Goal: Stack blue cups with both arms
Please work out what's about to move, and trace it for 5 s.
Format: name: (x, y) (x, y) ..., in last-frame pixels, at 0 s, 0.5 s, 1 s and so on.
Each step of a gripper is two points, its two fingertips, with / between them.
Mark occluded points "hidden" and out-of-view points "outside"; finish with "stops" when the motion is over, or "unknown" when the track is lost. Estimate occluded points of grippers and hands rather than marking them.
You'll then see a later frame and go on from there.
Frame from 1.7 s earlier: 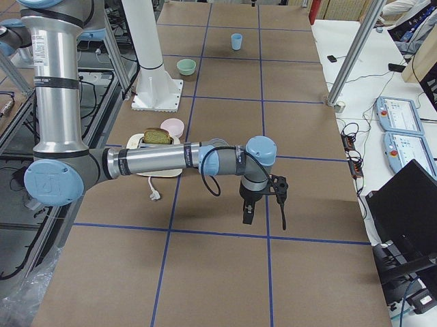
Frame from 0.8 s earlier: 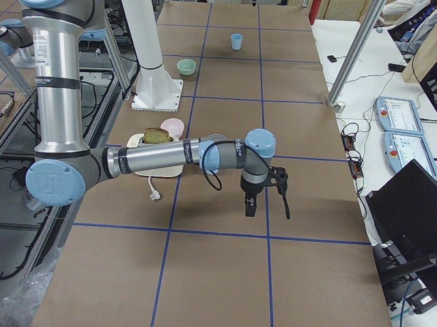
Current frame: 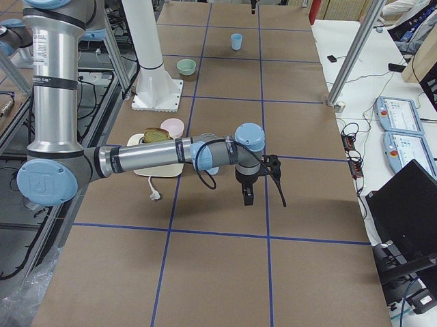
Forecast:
light blue cup: (236, 42) (236, 42) (236, 42) (236, 42) (236, 42) (236, 42) (236, 42) (236, 42) (240, 46) (245, 49) (244, 59)
robot's left gripper: (252, 9)/(252, 15) (248, 18)/(248, 22) (244, 25)/(244, 29) (239, 29)/(239, 33) (236, 31)/(236, 35) (236, 34)/(235, 36) (235, 37)/(235, 38) (235, 37)/(235, 37) (238, 36)/(238, 36) (245, 39)/(245, 40) (240, 56)/(241, 57)
robot's right gripper: (244, 182)/(247, 203) (228, 184)/(232, 204) (220, 178)/(223, 198) (216, 171)/(221, 190) (214, 167)/(219, 186) (212, 165)/(218, 183) (213, 162)/(218, 181) stops

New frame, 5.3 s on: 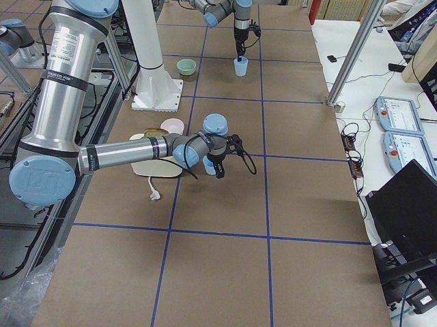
light blue cup: (240, 67) (239, 77) (239, 84) (240, 89) (240, 89) hidden hidden hidden hidden hidden (240, 91)
light blue cup: (211, 164) (211, 164) (211, 164) (211, 164) (212, 161) (220, 149) (228, 136) (235, 125) hidden hidden (247, 79)
robot's left gripper: (239, 62)/(239, 62) (237, 72)/(237, 72) (237, 82)/(237, 82) (238, 84)/(238, 84) (237, 84)/(237, 84) (237, 84)/(237, 85) (236, 85)/(237, 86) (236, 85)/(237, 88) (237, 80)/(239, 85) (240, 66)/(241, 71) (246, 54)/(246, 59)
robot's right gripper: (214, 161)/(219, 176) (217, 160)/(221, 174) (214, 160)/(218, 173) (214, 163)/(216, 171) (215, 166)/(215, 167) (221, 157)/(222, 158) (230, 144)/(230, 144) (240, 128)/(240, 129) (244, 110)/(244, 111) (243, 98)/(243, 98) (246, 84)/(246, 85)

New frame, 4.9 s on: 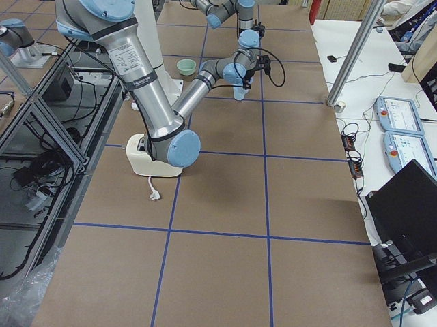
light blue cup: (247, 80) (247, 75) (244, 76) (240, 80) (240, 85) (240, 89) stops
robot's left gripper: (245, 57)/(245, 63) (249, 47)/(249, 53) (250, 44)/(250, 50) (250, 44)/(250, 50) (250, 44)/(250, 50) (250, 43)/(250, 50) (253, 35)/(252, 42) (257, 18)/(255, 25) (257, 6)/(255, 13) outside/(256, 4) outside/(255, 2)
robot's right gripper: (245, 88)/(245, 88) (247, 78)/(247, 78) (244, 79)/(244, 79) (240, 82)/(240, 82) (240, 83)/(240, 83) (241, 79)/(243, 86) (258, 83)/(260, 95) (281, 104)/(283, 117) (289, 133)/(293, 149) (277, 165)/(279, 184) (264, 188)/(263, 211)

